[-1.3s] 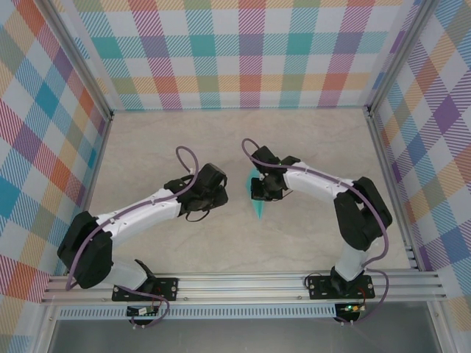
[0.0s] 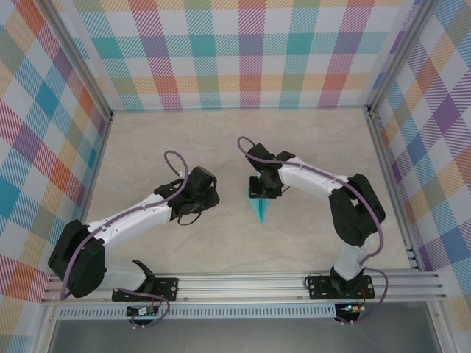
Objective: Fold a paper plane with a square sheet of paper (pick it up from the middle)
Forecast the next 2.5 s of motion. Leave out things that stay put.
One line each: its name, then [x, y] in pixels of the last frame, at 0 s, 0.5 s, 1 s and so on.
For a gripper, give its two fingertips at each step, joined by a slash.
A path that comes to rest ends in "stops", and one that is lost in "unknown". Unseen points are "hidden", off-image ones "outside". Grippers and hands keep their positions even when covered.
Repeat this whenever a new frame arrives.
robot's left gripper: [203, 201]/[213, 197] [181, 194]/[199, 188] [135, 192]/[161, 180] [133, 184]/[158, 175] [144, 177]/[169, 172] [144, 177]/[169, 172]
robot's right gripper: [254, 196]/[263, 196] [282, 174]/[308, 176] [320, 181]/[348, 185] [308, 172]/[334, 172] stops

